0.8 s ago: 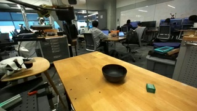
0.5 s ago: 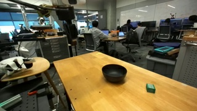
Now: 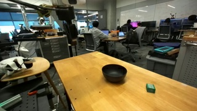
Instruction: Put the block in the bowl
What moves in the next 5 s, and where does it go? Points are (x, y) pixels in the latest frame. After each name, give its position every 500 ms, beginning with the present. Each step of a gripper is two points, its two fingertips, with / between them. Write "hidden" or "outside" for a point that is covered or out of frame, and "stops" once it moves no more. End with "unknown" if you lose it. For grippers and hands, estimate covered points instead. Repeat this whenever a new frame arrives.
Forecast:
gripper: (75, 45)/(70, 39) (77, 47)/(71, 41) (91, 48)/(82, 44) (110, 51)/(99, 48) (125, 58)/(111, 56) (142, 68)/(126, 66) (158, 78)/(139, 75) (161, 83)/(142, 80) (163, 88)/(144, 86) (157, 91)/(147, 89) (156, 90)/(147, 89)

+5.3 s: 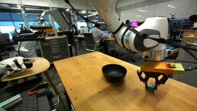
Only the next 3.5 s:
green block: (150, 87) (151, 81) (147, 67) (135, 69) (123, 71) (114, 73) (114, 76) (114, 76)
gripper: (156, 90)/(147, 88) (156, 83)/(148, 82) (152, 69)/(144, 69) (136, 61)/(130, 61) (122, 67)/(116, 67) (117, 74)/(111, 74) (121, 73)/(110, 72) (124, 69)/(111, 67)

